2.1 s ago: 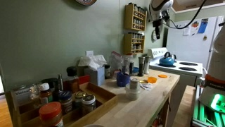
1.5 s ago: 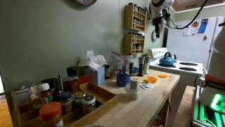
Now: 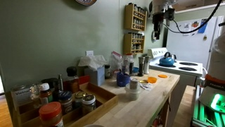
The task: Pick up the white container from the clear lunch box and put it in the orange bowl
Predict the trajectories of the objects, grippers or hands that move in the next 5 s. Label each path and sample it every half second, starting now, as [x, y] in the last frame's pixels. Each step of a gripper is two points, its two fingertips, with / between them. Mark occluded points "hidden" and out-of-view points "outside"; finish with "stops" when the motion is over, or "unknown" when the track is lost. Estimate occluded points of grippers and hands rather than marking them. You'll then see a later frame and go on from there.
gripper: [158, 40]/[157, 38] [143, 42]/[142, 41] [142, 45]/[142, 43] [147, 62]/[150, 65] [145, 66]/[148, 69] [140, 72]/[142, 78] [133, 79]/[133, 84] [131, 77]/[131, 80] [133, 74]/[133, 78] [136, 75]/[136, 80] [136, 78]/[135, 84]

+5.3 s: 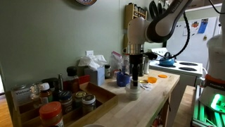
white cylindrical container: [134, 88] [136, 81] [138, 74] [141, 69] [148, 70] [156, 70] [157, 71] [158, 71] [154, 71] [152, 73] [153, 74]
gripper: [136, 80]/[135, 86] [134, 83]/[133, 86] [138, 72]/[138, 74] [141, 64]/[140, 66] [153, 66]/[151, 69] [158, 66]/[155, 68] [161, 67]/[157, 70] [160, 67]/[156, 69] [156, 67]/[152, 69] [154, 69]/[150, 70] [154, 69]/[149, 71]

